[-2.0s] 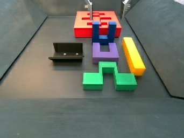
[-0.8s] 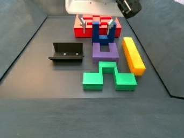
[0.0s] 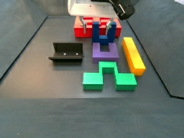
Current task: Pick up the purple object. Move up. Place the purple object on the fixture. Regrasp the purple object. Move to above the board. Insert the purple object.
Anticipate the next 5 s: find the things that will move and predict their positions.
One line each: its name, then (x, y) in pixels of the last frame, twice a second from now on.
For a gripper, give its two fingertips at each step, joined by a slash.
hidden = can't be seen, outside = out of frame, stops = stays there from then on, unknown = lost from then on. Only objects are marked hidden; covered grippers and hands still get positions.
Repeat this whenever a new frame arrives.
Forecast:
purple U-shaped block: (106, 53) (106, 53) (106, 53) (106, 53) (106, 53) (106, 53) (106, 53) (105, 53) (107, 53) (108, 50) (108, 40)
gripper: (85, 32)/(104, 34) (85, 36)/(105, 37) (86, 38)/(105, 39) (86, 40)/(105, 42) (87, 43)/(105, 45) (87, 46)/(105, 47) (92, 47)/(100, 47) (91, 45)/(99, 46) (93, 46)/(101, 47) (94, 45)/(102, 45) (94, 36)/(103, 37)

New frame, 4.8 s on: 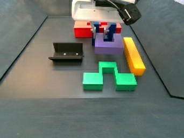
purple U-shaped block: (109, 44) (106, 35) (95, 18) (83, 17) (75, 19) (68, 22) (65, 30) (62, 37) (62, 43) (63, 44) (63, 45)
gripper: (94, 37)/(103, 38) (91, 29)/(100, 29) (78, 9)/(89, 9) (68, 7)/(79, 8) (59, 7)/(70, 8) (52, 9)/(63, 11) (49, 19)/(60, 20) (46, 26)/(56, 27) (46, 33)/(57, 33) (44, 35)/(63, 35) (37, 26)/(61, 26)

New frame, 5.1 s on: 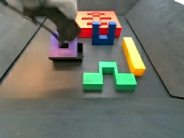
gripper: (35, 23)/(59, 23) (37, 15)/(59, 15) (39, 13)/(60, 12) (39, 14)/(59, 15) (34, 17)/(56, 19) (33, 18)/(56, 21) (37, 25)/(60, 27) (41, 28)/(63, 29) (43, 34)/(64, 34) (44, 38)/(65, 38) (45, 38)/(66, 38)

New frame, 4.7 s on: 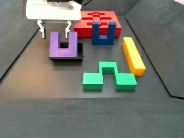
purple U-shaped block: (64, 45) (64, 45) (65, 44) (65, 44) (62, 34) (55, 10) hidden hidden hidden hidden hidden
gripper: (44, 38)/(65, 38) (49, 38)/(62, 38) (51, 38)/(61, 38) (51, 36)/(61, 37) (50, 36)/(60, 37) (40, 2)/(52, 4) outside outside outside outside outside

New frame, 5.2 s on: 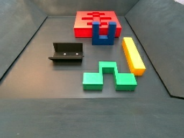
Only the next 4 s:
purple U-shaped block: hidden (99, 0) (98, 1) (96, 3) (95, 5) (95, 6) (95, 7) (95, 8) (96, 10)
gripper: outside outside outside outside outside outside outside outside (85, 5)/(92, 5)

